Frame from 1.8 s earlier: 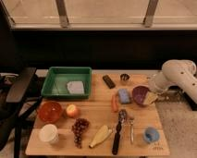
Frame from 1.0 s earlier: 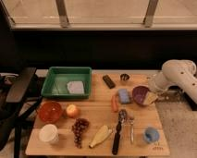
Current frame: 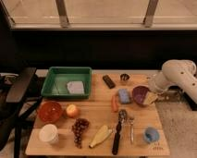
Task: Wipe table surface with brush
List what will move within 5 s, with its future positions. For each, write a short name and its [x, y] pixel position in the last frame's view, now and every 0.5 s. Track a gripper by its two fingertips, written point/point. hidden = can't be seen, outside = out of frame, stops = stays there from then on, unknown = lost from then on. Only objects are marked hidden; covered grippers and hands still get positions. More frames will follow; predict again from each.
robot's right gripper: [145, 103]/[143, 84] [145, 103]/[143, 84] [144, 105]/[139, 86] [139, 115]/[125, 98] [137, 124]/[119, 111] [135, 130]/[116, 118] [135, 130]/[116, 118] [128, 129]/[109, 121] [126, 131]/[108, 124] [120, 132]/[113, 129] [118, 132]/[117, 132]

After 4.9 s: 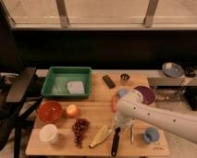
black-handled brush: [118, 134] [117, 135] [115, 133] [111, 132] [112, 131] [116, 129] [118, 129] [115, 134] [123, 137] [123, 128] [121, 130]
robot's right gripper: [118, 132]/[116, 131] [117, 134]/[116, 133] [114, 131]/[113, 131] [111, 128]/[109, 128] [110, 136]/[108, 135] [119, 133]/[117, 133] [117, 127]/[116, 126] [113, 133]/[111, 133] [123, 136]/[122, 135] [124, 126]/[123, 126] [114, 127]/[113, 127]

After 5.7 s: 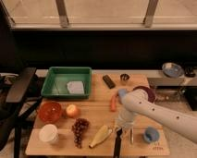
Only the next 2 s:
black-handled brush: [119, 137] [116, 132] [113, 127] [113, 134] [121, 130]
robot's right gripper: [118, 135]/[117, 135] [123, 129]/[121, 128] [113, 126]/[112, 126] [113, 132]/[111, 132] [121, 129]/[119, 128]

